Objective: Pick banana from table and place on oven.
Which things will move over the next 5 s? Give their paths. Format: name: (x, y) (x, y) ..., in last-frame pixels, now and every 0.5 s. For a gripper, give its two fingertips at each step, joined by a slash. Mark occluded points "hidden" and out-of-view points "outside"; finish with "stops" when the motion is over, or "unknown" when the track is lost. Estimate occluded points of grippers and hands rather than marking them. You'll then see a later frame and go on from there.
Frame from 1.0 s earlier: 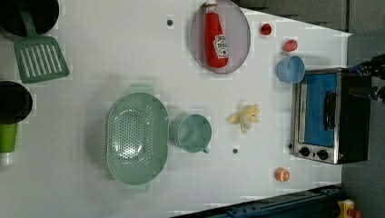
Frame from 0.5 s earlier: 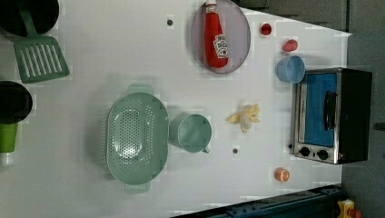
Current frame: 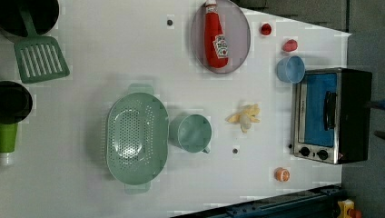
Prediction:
peeled toy banana: (245, 117) (245, 117) (245, 117) (245, 117) (244, 117) (244, 119) (230, 140) (231, 138) stops
robot gripper: (365, 105)/(374, 134) (279, 112)/(296, 133) (257, 110)/(272, 129) (245, 109)/(258, 126) (237, 111)/(245, 120) (239, 119)/(244, 123) (285, 115)/(291, 122) outside outside outside (368, 109)/(382, 125)

